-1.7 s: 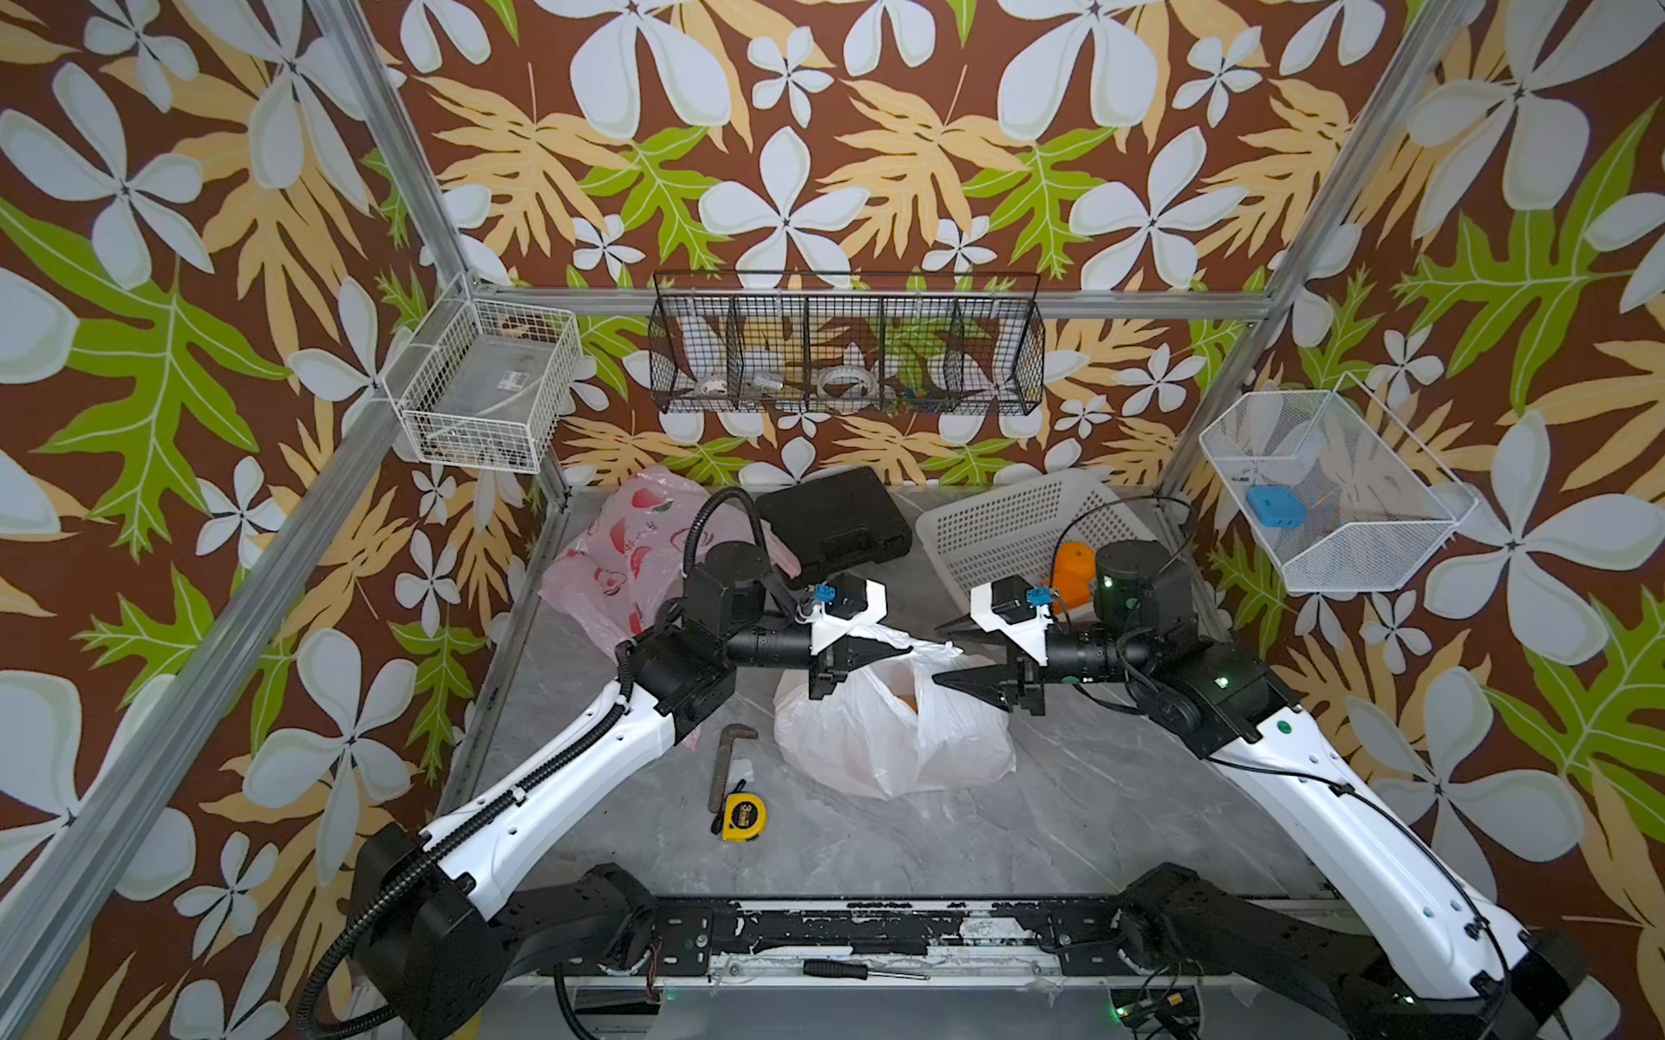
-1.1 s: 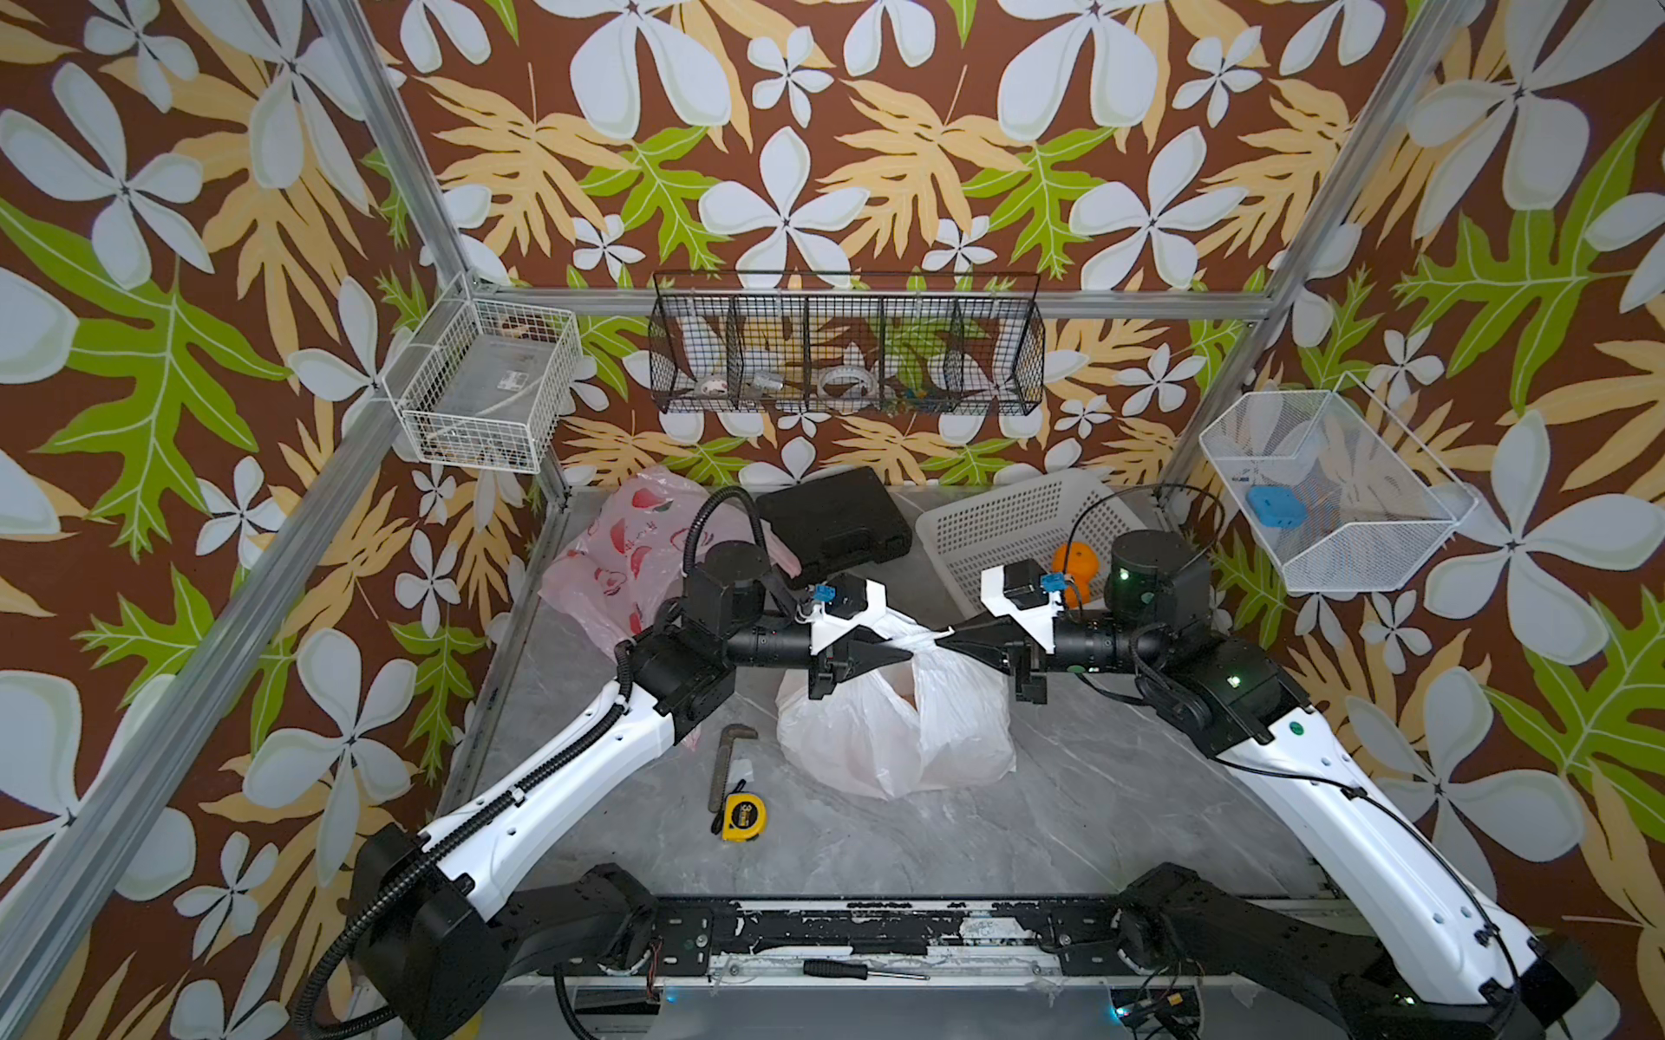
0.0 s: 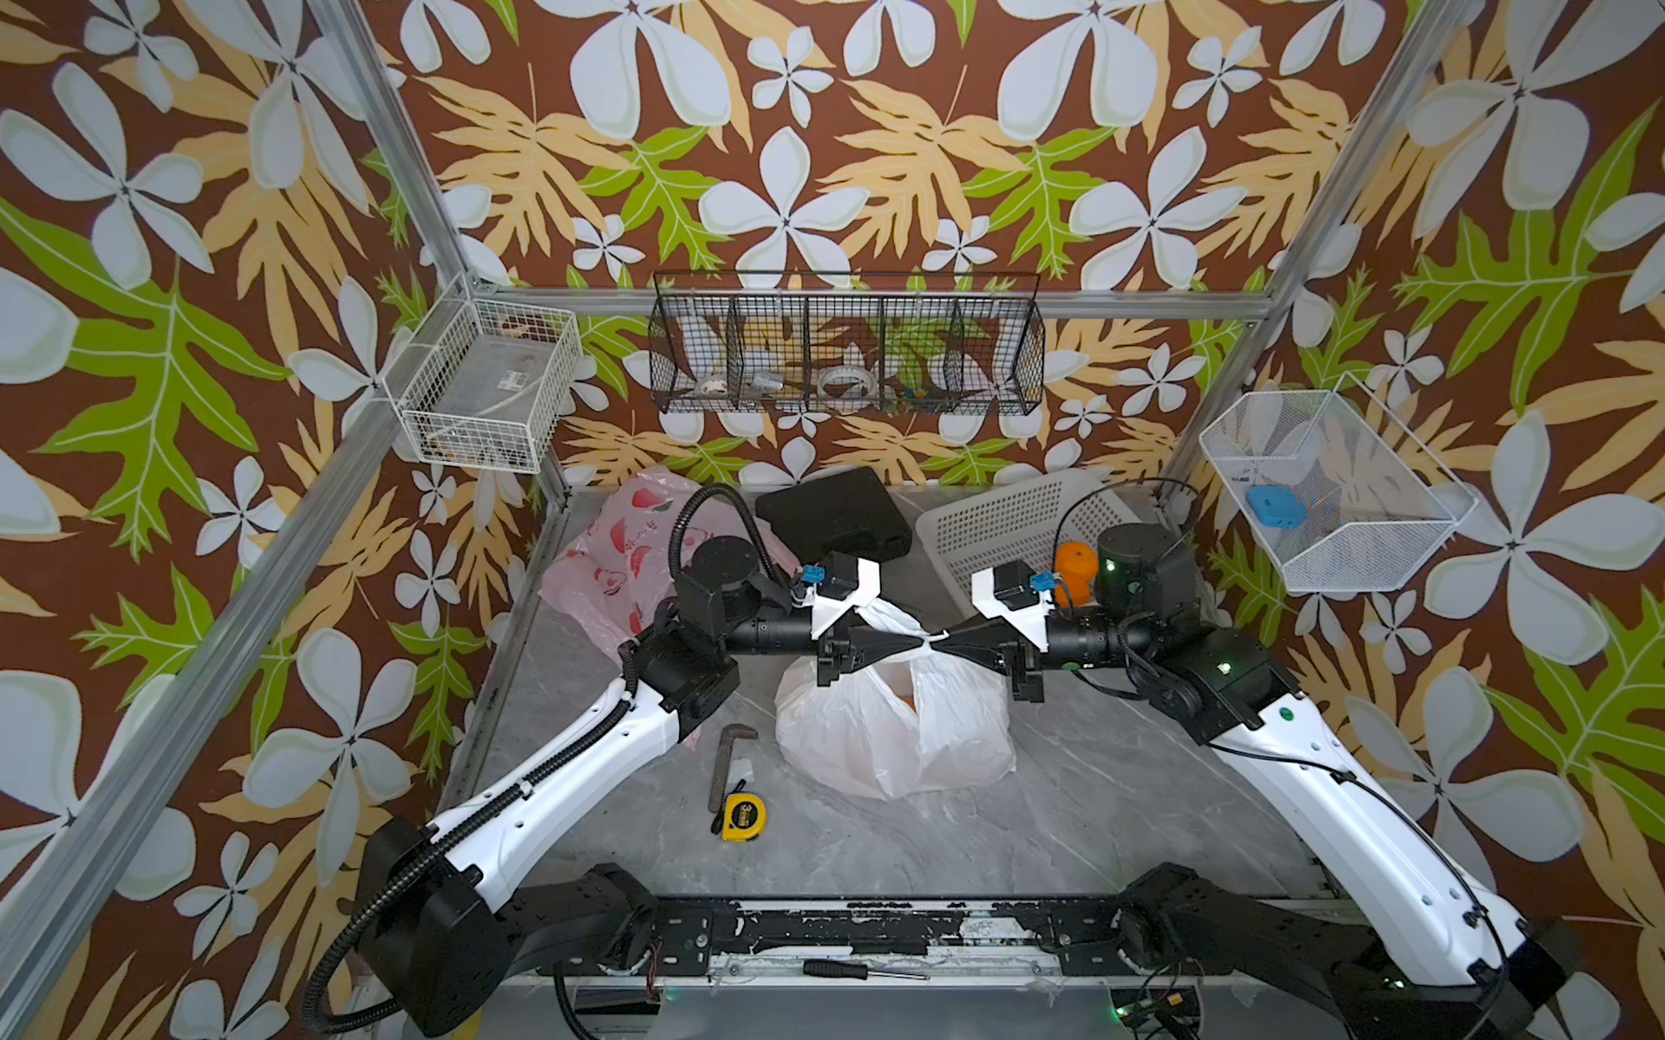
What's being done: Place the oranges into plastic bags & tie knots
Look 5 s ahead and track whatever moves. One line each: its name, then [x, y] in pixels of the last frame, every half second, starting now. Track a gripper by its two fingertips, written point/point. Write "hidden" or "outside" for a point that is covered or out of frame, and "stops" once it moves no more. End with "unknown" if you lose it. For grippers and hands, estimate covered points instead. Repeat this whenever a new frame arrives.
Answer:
robot's left gripper: [919, 615]/[921, 640] [915, 633]/[916, 636] [912, 621]/[915, 657] [914, 619]/[917, 654] [913, 630]/[915, 648] [903, 616]/[903, 617] [881, 584]/[882, 585] stops
robot's right gripper: [932, 643]/[932, 642] [943, 638]/[943, 636] [940, 631]/[940, 630] [940, 628]/[940, 626] [940, 629]/[940, 627] [942, 637]/[967, 569] [917, 677]/[955, 594] [882, 649]/[922, 579] [878, 623]/[917, 566] [874, 608]/[910, 562] [869, 604]/[893, 569]

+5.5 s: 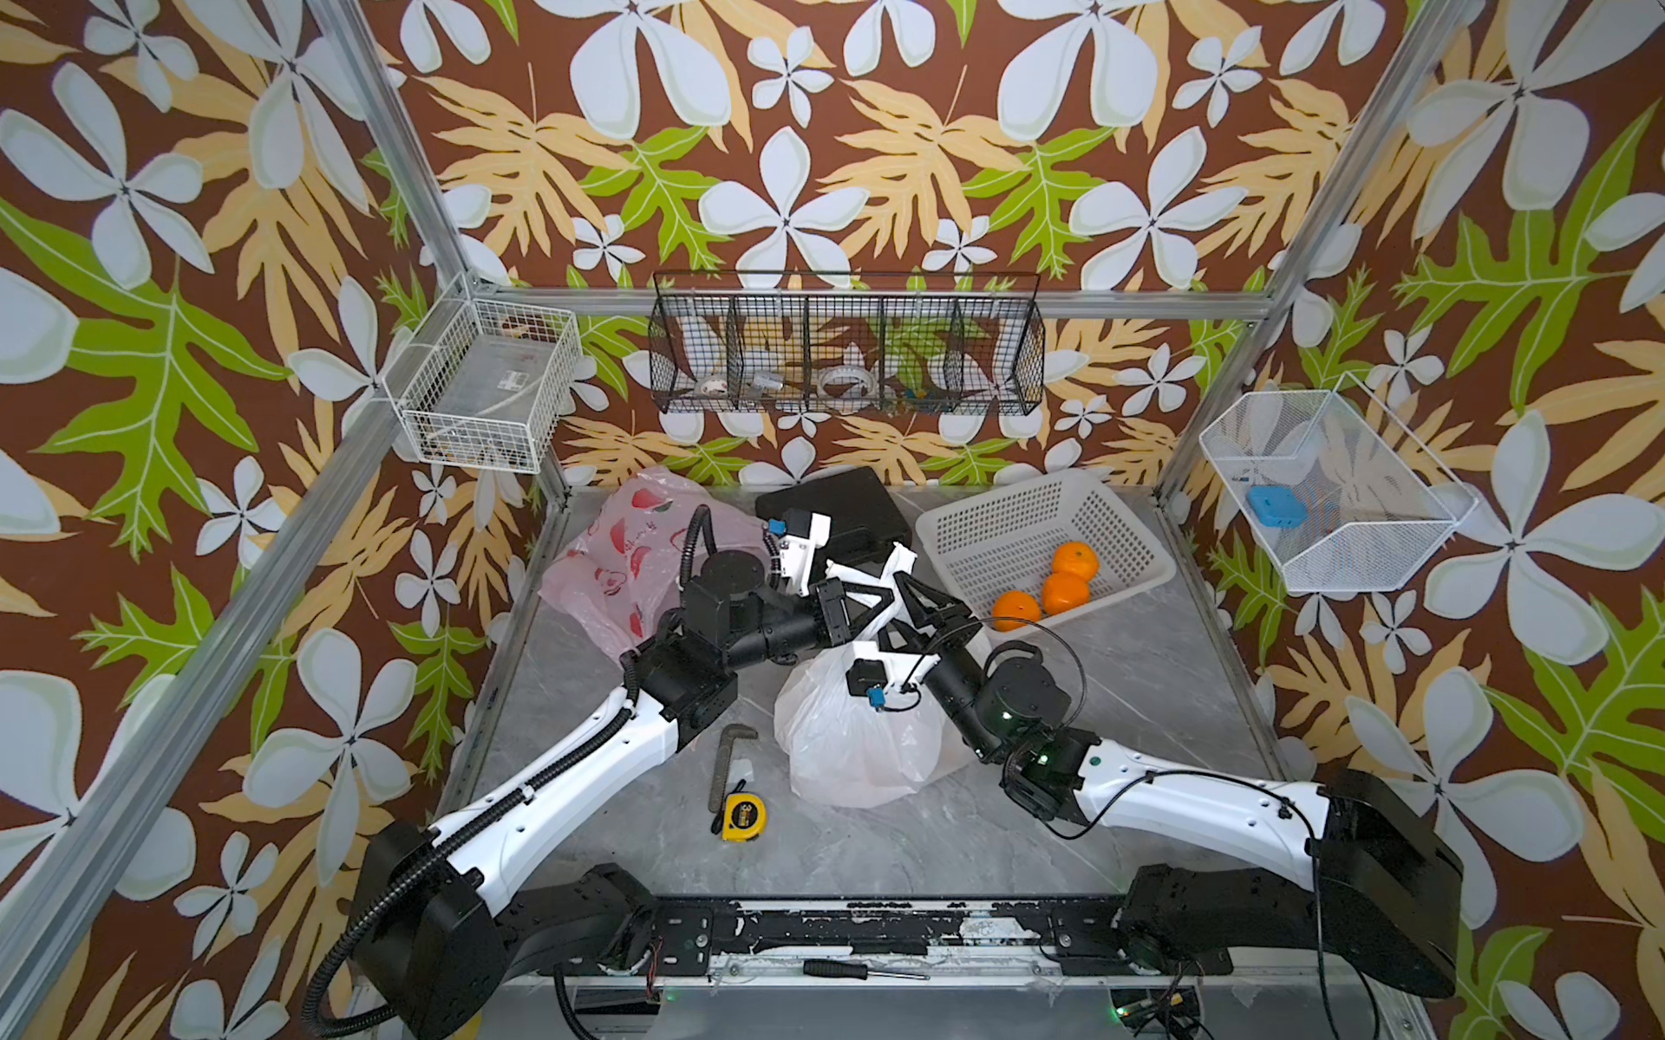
robot's left gripper: [890, 595]/[891, 595] [893, 597]/[894, 597] [894, 599]/[895, 599] [890, 597]/[899, 596] [866, 596]/[898, 597] [826, 639]/[857, 661] [907, 710]/[939, 745] [897, 689]/[920, 715] [918, 693]/[932, 711] [899, 661]/[923, 680] [901, 659]/[927, 680]
robot's right gripper: [878, 603]/[898, 574] [879, 598]/[895, 576] [883, 591]/[892, 579] [892, 585]/[893, 584] [900, 592]/[901, 591] [911, 628]/[912, 626] [918, 637]/[919, 636] [917, 646]/[918, 645] [918, 649]/[919, 648] [918, 655]/[919, 654] [915, 663]/[916, 662]

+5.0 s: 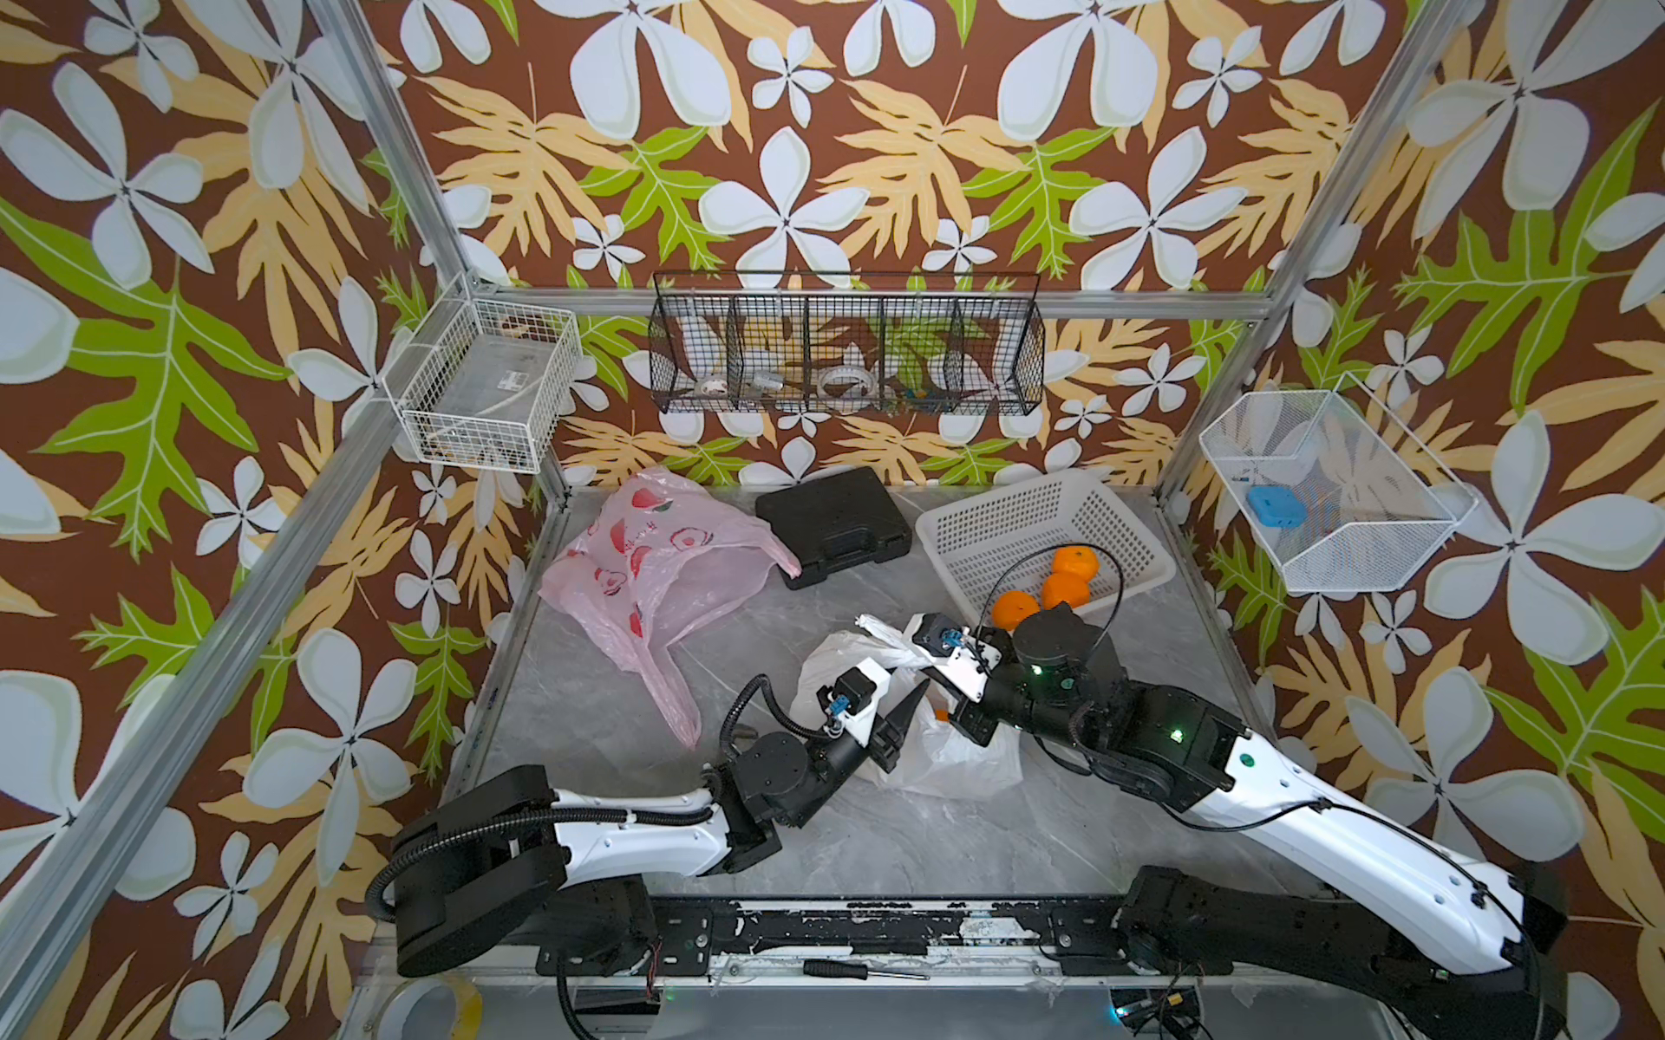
robot's left gripper: [901, 658]/[927, 680] [897, 655]/[931, 683] [910, 668]/[931, 688] [920, 680]/[922, 681] [896, 680]/[897, 681] [916, 674]/[917, 676] [924, 674]/[924, 675] [923, 673]/[924, 675] [914, 671]/[915, 673] [906, 676]/[907, 678] [822, 657]/[824, 658]
robot's right gripper: [915, 663]/[916, 662] [917, 673]/[918, 671] [910, 685]/[911, 684] [911, 685]/[912, 684] [916, 703]/[940, 653] [888, 657]/[915, 614] [863, 655]/[890, 609] [852, 642]/[872, 613] [867, 616]/[868, 615] [908, 560]/[909, 559] [982, 542]/[983, 542]

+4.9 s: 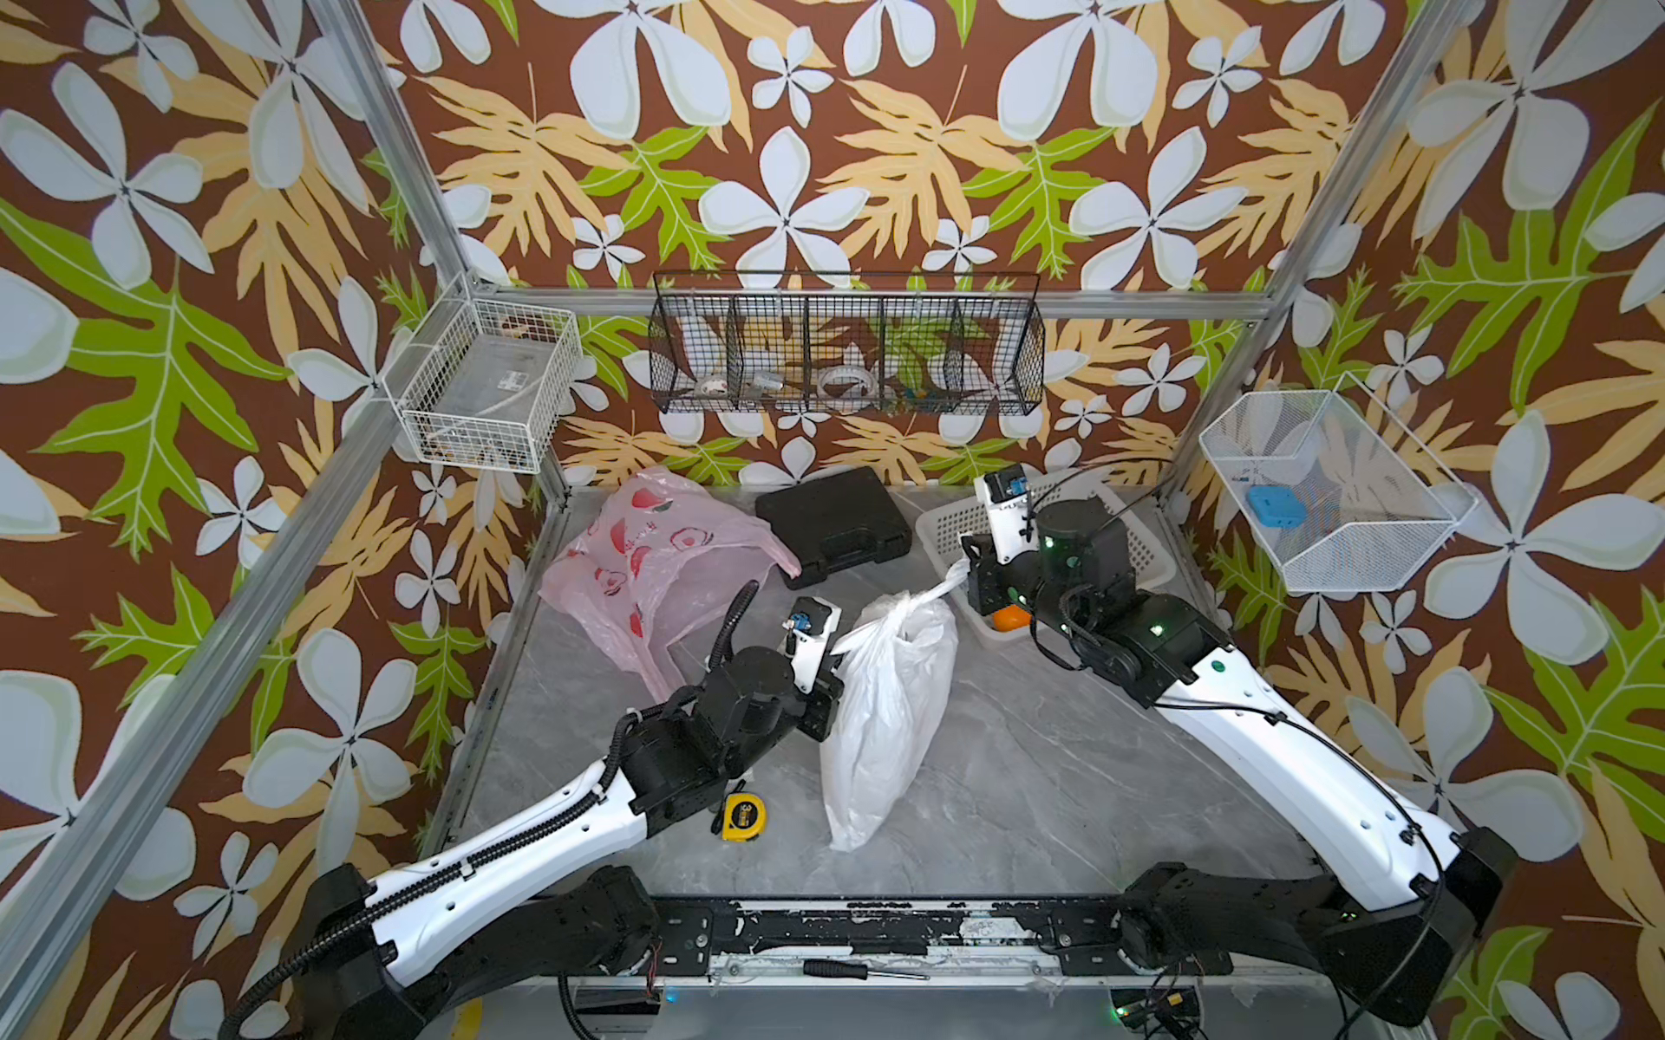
white plastic bag: [887, 699] [884, 653] [900, 650] [1039, 655] [1189, 733] stops
robot's left gripper: [837, 656]/[839, 657] [771, 657]/[773, 657] [777, 642]/[779, 642] [948, 597]/[949, 598] [1091, 622]/[1118, 649] [852, 576]/[917, 586] [638, 657]/[697, 624] [632, 611]/[695, 588] [629, 604]/[692, 612] [635, 601]/[665, 610] [672, 574]/[675, 575]
robot's right gripper: [967, 540]/[968, 540] [1046, 565]/[1047, 565] [1072, 564]/[1073, 564] [1274, 519]/[1276, 519] [1294, 566]/[1356, 577] [1074, 573]/[1156, 568] [815, 598]/[867, 563] [808, 549]/[859, 521] [971, 520]/[1029, 520] [1035, 557]/[1088, 564] [1053, 543]/[1108, 549]

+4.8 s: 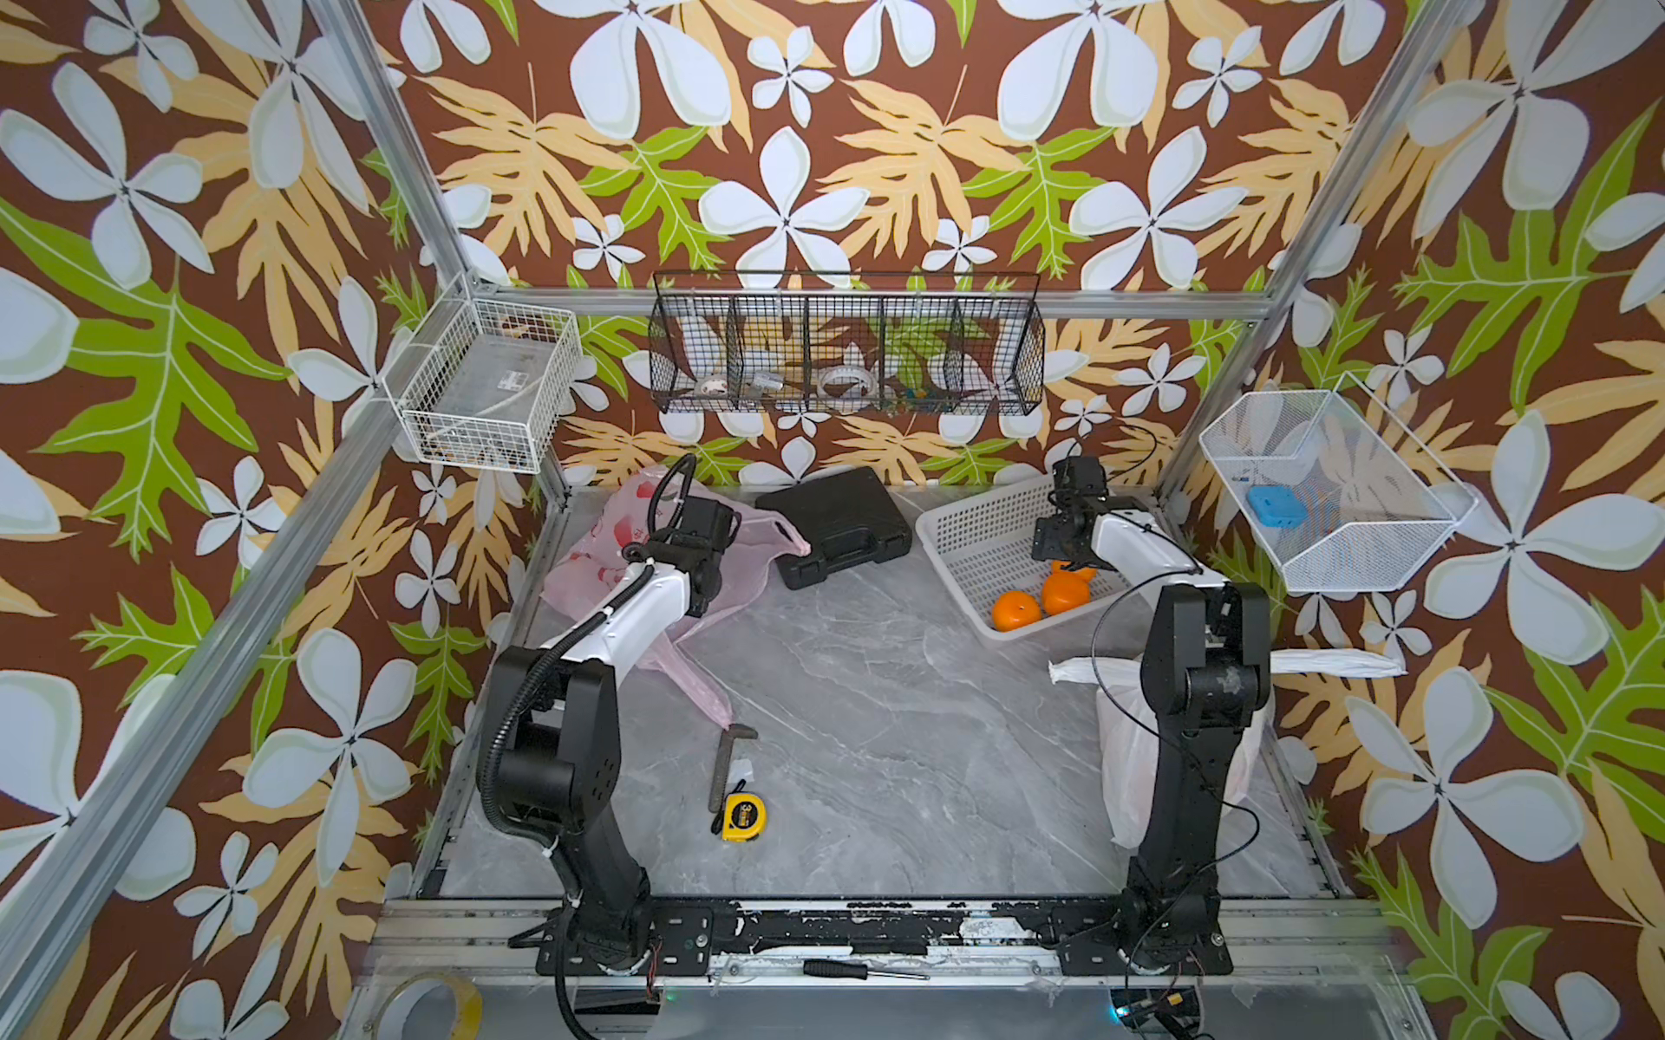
pink printed plastic bag: [663, 572] [700, 582] [776, 603] [822, 612] [850, 614] [879, 616] stops
orange 1: [1072, 562] [1072, 564] [1070, 564] [1050, 563] [1014, 561] [978, 559] [909, 586] hidden hidden hidden hidden
robot's left gripper: [657, 587]/[659, 588] [711, 572]/[713, 572] [785, 594]/[787, 594] [875, 615]/[877, 616] [868, 630]/[870, 631] [865, 618]/[867, 618] [864, 619]/[866, 620] [851, 612]/[852, 612] stops
robot's right gripper: [1052, 547]/[1107, 554] [1049, 549]/[1101, 554] [1056, 558]/[1093, 562] [1063, 546]/[1098, 550] [1063, 523]/[1103, 529] [1000, 565]/[1030, 560] [887, 567]/[914, 563] [911, 538]/[965, 522] [1033, 543]/[1087, 547] [997, 611]/[1047, 612] [1005, 620]/[1035, 620]

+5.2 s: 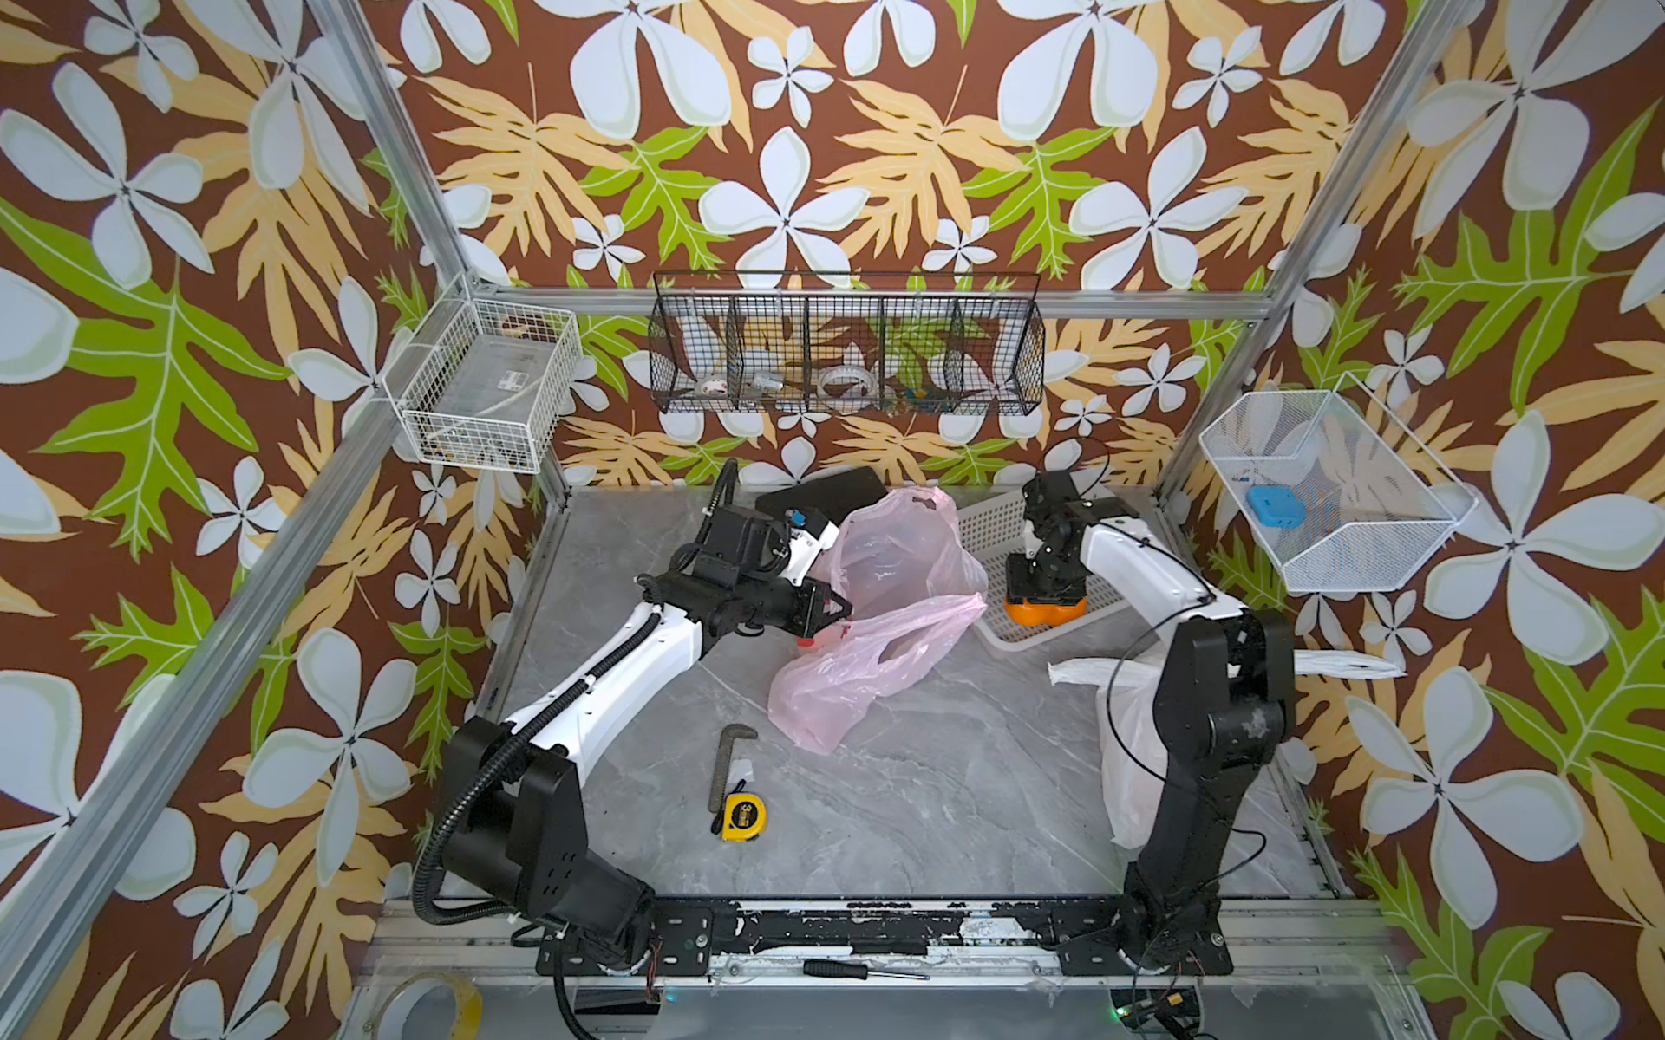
orange 2: [1030, 606] [947, 564] [891, 587] [863, 604] [870, 608] [865, 606] stops
robot's right gripper: [1013, 598]/[1046, 599] [938, 565]/[962, 563] [910, 547]/[961, 540] [1055, 574]/[1121, 580] [1038, 609]/[1092, 613] [1054, 582]/[1093, 587] [938, 566]/[964, 562] [968, 554]/[1024, 539] [971, 542]/[1005, 507] [947, 572]/[980, 530] [957, 545]/[976, 524]

